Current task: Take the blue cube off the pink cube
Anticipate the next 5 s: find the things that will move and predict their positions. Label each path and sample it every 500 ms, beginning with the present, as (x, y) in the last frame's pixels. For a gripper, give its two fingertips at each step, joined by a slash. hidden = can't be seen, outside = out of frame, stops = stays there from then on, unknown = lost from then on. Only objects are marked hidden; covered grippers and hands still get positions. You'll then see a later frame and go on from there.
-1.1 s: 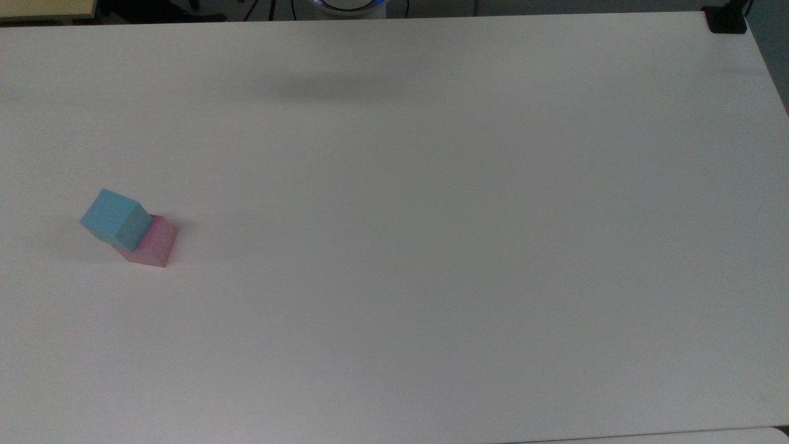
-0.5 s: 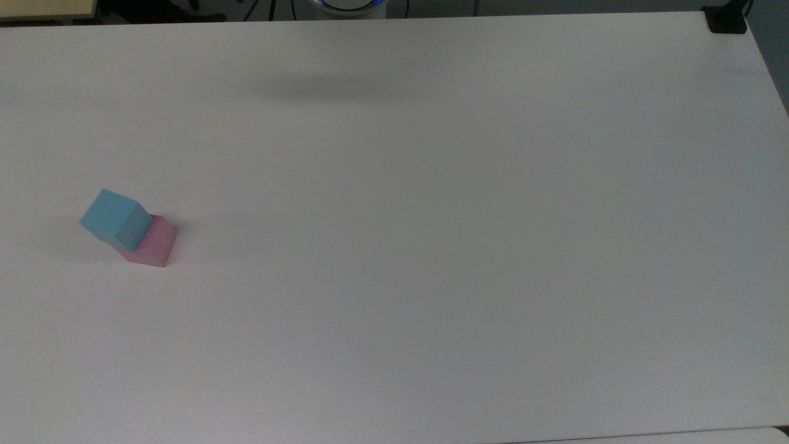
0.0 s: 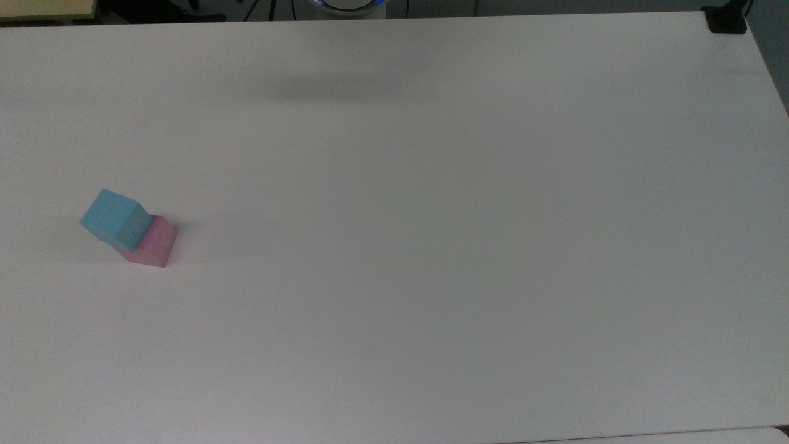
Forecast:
gripper: outside outside outside (168, 46)/(237, 47) (129, 158)/(193, 172) (99, 195)/(159, 213) (98, 205)/(156, 223) (96, 206)/(153, 226) (87, 204)/(145, 225) (86, 203)/(142, 224) (96, 210)/(132, 221)

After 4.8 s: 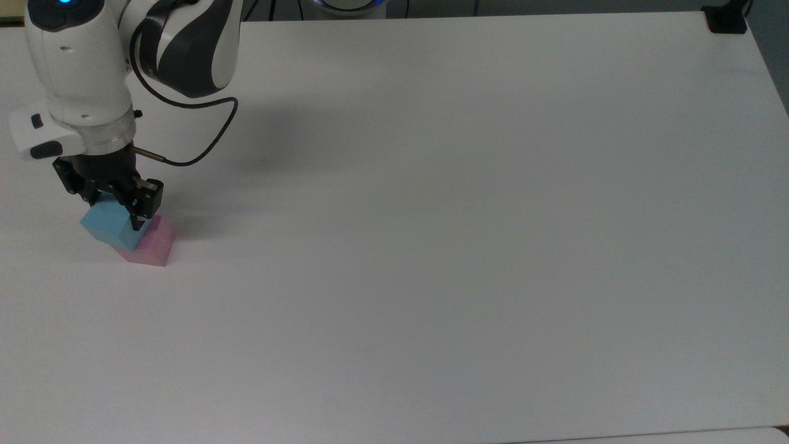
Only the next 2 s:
blue cube: (116, 220) (112, 175) (149, 110) (153, 114) (155, 117)
gripper: (100, 212)/(138, 224) (100, 165)/(139, 172) (133, 110)/(167, 108) (138, 113)/(170, 109) (131, 116)/(181, 111)

